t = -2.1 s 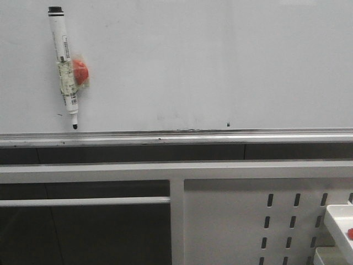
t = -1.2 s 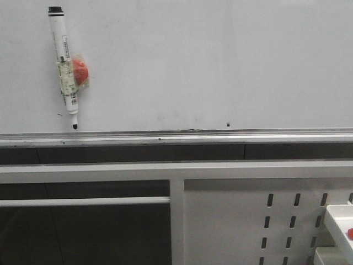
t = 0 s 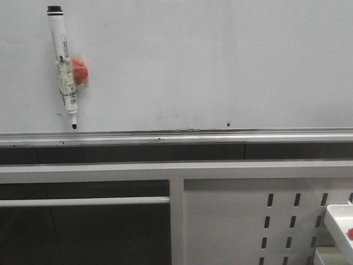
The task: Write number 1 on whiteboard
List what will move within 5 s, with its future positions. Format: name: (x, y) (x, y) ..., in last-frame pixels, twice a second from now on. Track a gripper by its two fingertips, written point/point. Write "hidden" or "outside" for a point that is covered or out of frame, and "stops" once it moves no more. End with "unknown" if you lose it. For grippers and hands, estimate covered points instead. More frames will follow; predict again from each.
white marker with taped red magnet: (68, 67) (68, 67) (68, 67) (71, 67) (73, 66) (99, 42) (124, 11) (95, 13) (99, 18) hidden hidden
left gripper: outside outside (17, 84)/(3, 86) (57, 85)/(40, 89) (97, 86)/(78, 92) (129, 69)/(109, 71) (141, 48)/(121, 43) (109, 55)/(91, 48) (107, 57)/(90, 50) outside outside

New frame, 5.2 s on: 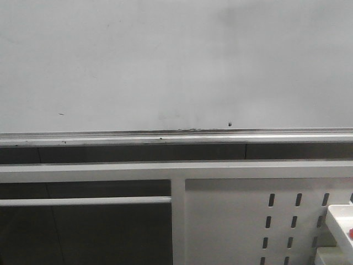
white marker with taped red magnet: hidden hidden (234, 3) (235, 39) (236, 85) hidden hidden (15, 7) (11, 6) (6, 5) (7, 6)
right gripper: outside outside (270, 29)/(255, 0) (255, 71)/(242, 37) (236, 125)/(225, 84) outside outside outside outside outside outside

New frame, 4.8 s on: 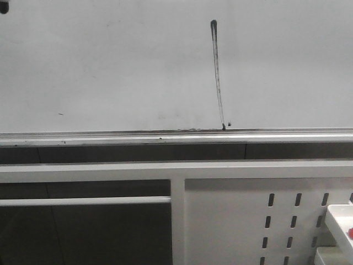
white marker with taped red magnet: (4, 5) (11, 8) (17, 9) (37, 8) (87, 8) (136, 8) (142, 26) (155, 36) (160, 45) (157, 51) (158, 49)
left gripper: outside outside outside outside outside (156, 23)/(121, 30) (150, 47)/(130, 52) (166, 61)/(150, 65) (176, 73)/(161, 78) (175, 80)/(160, 86) (177, 75)/(159, 82)

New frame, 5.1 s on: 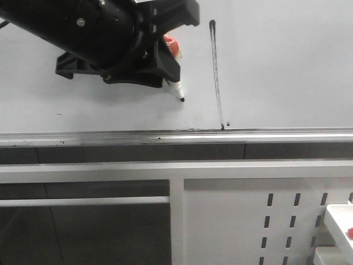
left gripper: (177, 74)/(159, 81) (197, 70)/(149, 86) outside outside outside outside outside outside outside outside outside

